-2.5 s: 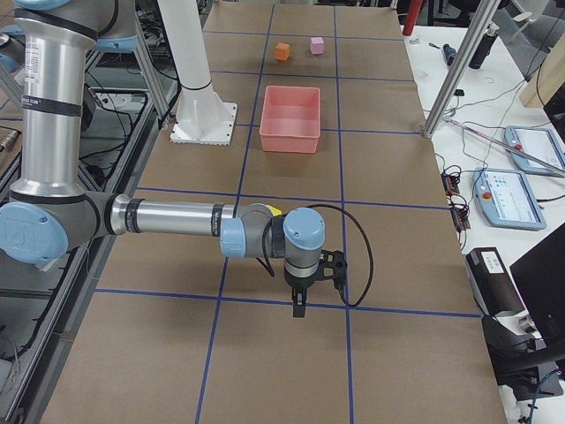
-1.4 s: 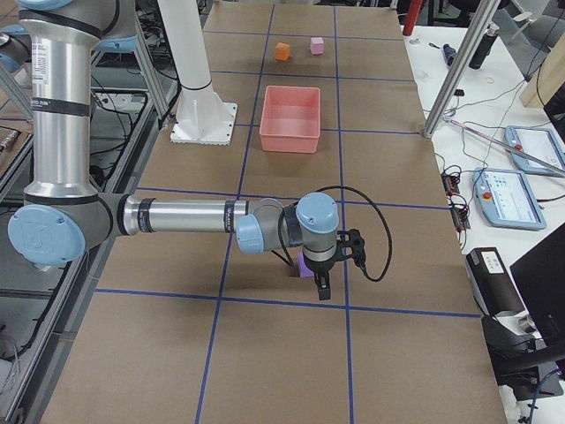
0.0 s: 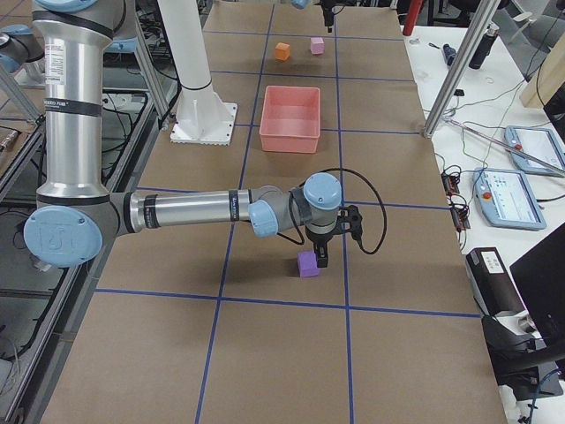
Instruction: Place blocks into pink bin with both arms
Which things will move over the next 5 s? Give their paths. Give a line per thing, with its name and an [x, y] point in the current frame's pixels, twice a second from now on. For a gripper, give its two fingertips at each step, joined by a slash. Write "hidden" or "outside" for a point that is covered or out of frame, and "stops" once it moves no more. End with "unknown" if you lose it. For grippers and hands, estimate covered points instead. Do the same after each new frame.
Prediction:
pink block: [317, 45] [317, 45] [317, 45] [318, 46] [321, 53] [321, 63] [309, 83] [297, 103] [288, 120] stops
robot's left gripper: [326, 28]/[328, 34] [320, 38]/[323, 45] [316, 41]/[317, 49] [316, 44]/[317, 49] [322, 46]/[324, 49] [318, 67]/[321, 68] [295, 94]/[298, 96] [291, 96]/[295, 99] stops
robot's right gripper: [316, 235]/[320, 262] [315, 235]/[319, 263] [315, 235]/[319, 263] [315, 236]/[319, 263] [316, 234]/[319, 261] [319, 226]/[322, 252] [319, 224]/[323, 250] [317, 233]/[322, 258] [307, 244]/[312, 268] [302, 249]/[307, 273] [299, 252]/[304, 276]

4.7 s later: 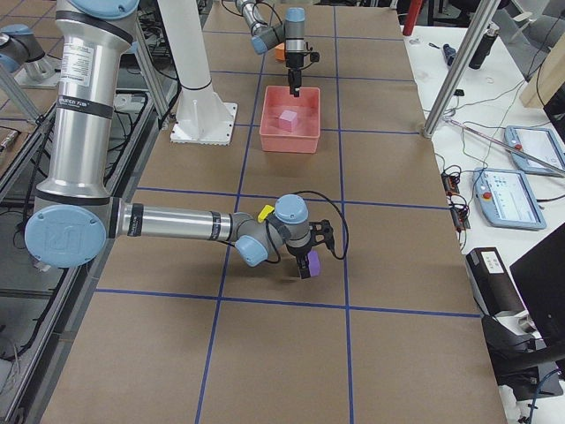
purple block: [308, 263] [313, 246] [318, 229] [319, 204] [303, 150] [288, 112] [279, 123] [275, 128] stops
robot's left gripper: [291, 96]/[295, 99] [291, 97]/[295, 100] [293, 95]/[297, 98] [300, 86]/[303, 89] [308, 65]/[308, 68] [310, 53]/[309, 56] [307, 44]/[305, 48] [299, 37]/[295, 42] [293, 35]/[286, 43] [287, 37]/[279, 45] [285, 40]/[278, 48]
robot's right gripper: [301, 250]/[306, 274] [298, 254]/[303, 277] [307, 244]/[310, 259] [316, 192]/[317, 207] [304, 137]/[302, 150] [283, 101]/[280, 112] [278, 96]/[273, 111] [292, 101]/[289, 116] [305, 112]/[305, 128] [307, 129]/[311, 145] [308, 139]/[314, 156]

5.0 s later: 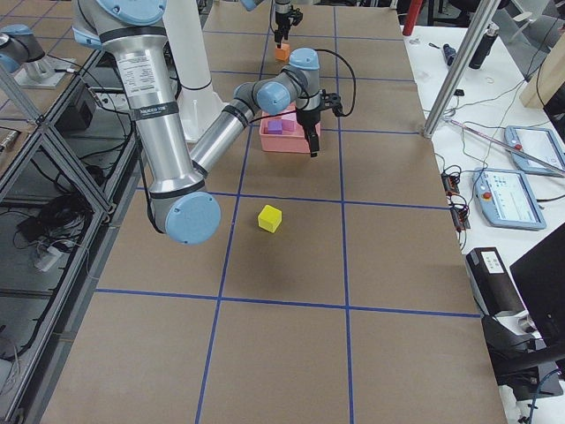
orange block: [282, 51] [282, 51] [281, 52] [283, 54] [292, 60] [298, 68] [297, 85] [295, 102] stops
robot's left gripper: [285, 41]/[278, 48] [286, 46]/[280, 54] [284, 51]/[278, 58] [281, 54]/[277, 58] [291, 58]/[287, 62] [296, 70]/[295, 75] [292, 82]/[292, 90] stops
robot's right gripper: [308, 140]/[313, 156] [307, 142]/[312, 159] [307, 142]/[312, 159] [307, 142]/[313, 159] [306, 149]/[314, 166] [302, 166]/[310, 184] [302, 183]/[309, 202] [295, 194]/[294, 215] [284, 201]/[277, 222] [277, 206]/[268, 226] [275, 206]/[266, 226]

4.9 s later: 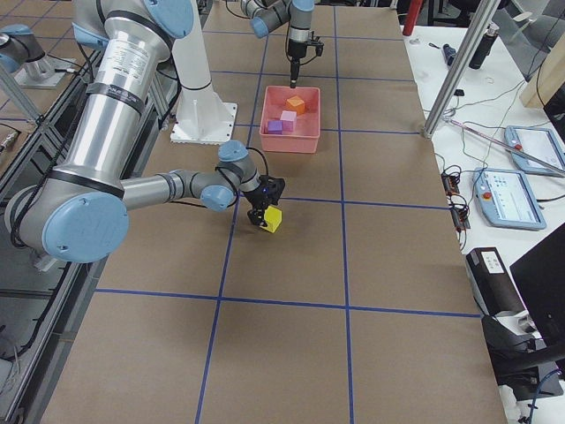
yellow block: [270, 218] [270, 218] [270, 219] [275, 206] [286, 178] [294, 160] [302, 141] hidden hidden hidden hidden
robot's left gripper: [292, 82]/[291, 90] [291, 82]/[291, 90] [291, 82]/[291, 90] [291, 82]/[291, 90] [295, 68]/[294, 76] [301, 54]/[296, 62] [301, 53]/[296, 60] [305, 47]/[300, 55] [319, 20]/[312, 29] outside/[316, 2] outside
robot's right gripper: [275, 206]/[266, 226] [273, 207]/[264, 227] [271, 211]/[263, 229] [274, 208]/[268, 220] [289, 169]/[284, 180] [295, 124]/[291, 136] [292, 99]/[286, 114] [293, 108]/[288, 123] [308, 135]/[310, 151] [318, 190]/[327, 211] [311, 233]/[321, 259]

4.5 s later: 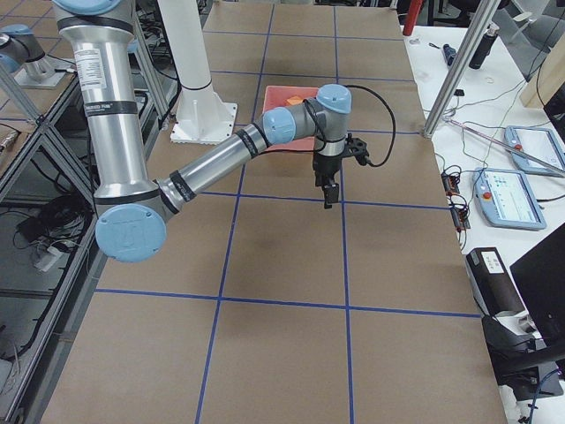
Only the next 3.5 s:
robot's right gripper: [319, 186]/[327, 206] [311, 231]/[322, 257] [310, 242]/[317, 269] [308, 244]/[315, 271] [308, 244]/[314, 272] [304, 249]/[309, 276] [298, 256]/[303, 285] [297, 257]/[302, 286]

